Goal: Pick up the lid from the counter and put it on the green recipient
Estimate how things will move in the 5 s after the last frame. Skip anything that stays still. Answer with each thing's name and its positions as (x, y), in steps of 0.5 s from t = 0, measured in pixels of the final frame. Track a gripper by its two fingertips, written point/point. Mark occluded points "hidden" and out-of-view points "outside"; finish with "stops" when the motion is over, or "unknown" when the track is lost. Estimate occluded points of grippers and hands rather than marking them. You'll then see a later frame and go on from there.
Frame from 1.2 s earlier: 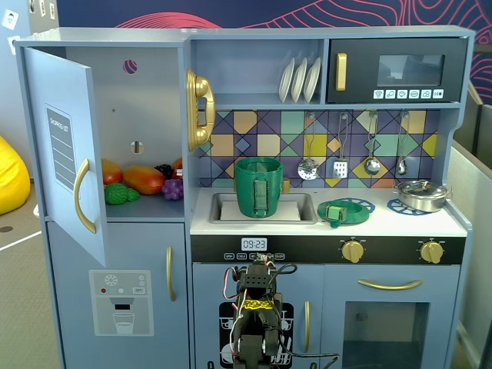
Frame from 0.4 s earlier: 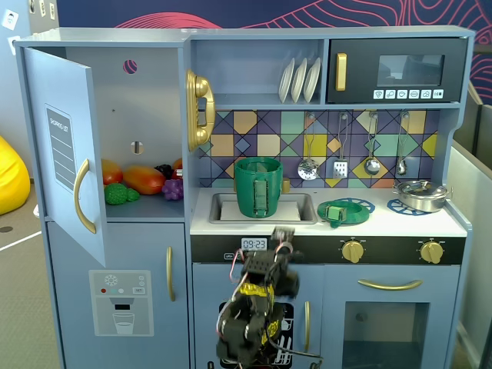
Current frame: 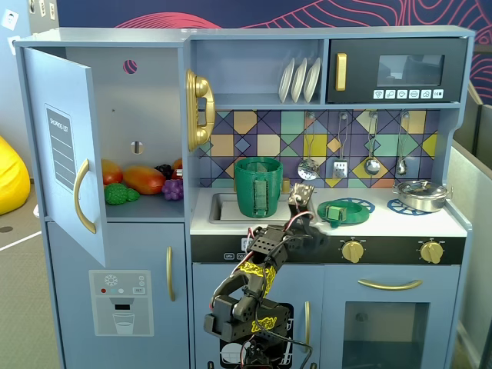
green lid: (343, 212) (343, 212) (343, 212) (343, 212) (343, 211) (334, 206) (307, 184) (279, 163) (260, 155) (258, 162) (258, 163)
black robot gripper: (304, 211)/(317, 214) (313, 212)/(330, 215) (323, 213)/(342, 215) (329, 213)/(345, 215) (332, 212)/(340, 213) (323, 206)/(332, 207) (298, 184)/(306, 185) (273, 163)/(281, 163) (256, 155)/(264, 155) (254, 161)/(263, 161) (255, 162)/(265, 162)

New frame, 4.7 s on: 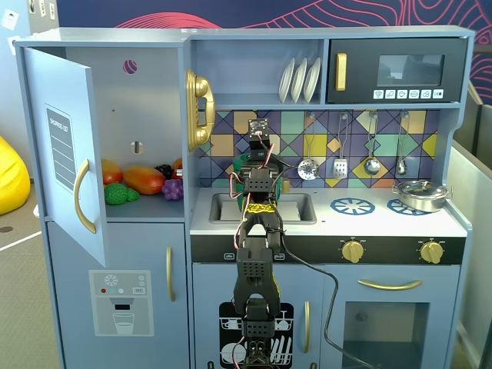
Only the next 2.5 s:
black robot gripper: (254, 162)/(263, 162) (256, 162)/(266, 162) (248, 156)/(269, 157) (249, 177)/(268, 177) (256, 238)/(266, 238) (257, 277)/(263, 277)

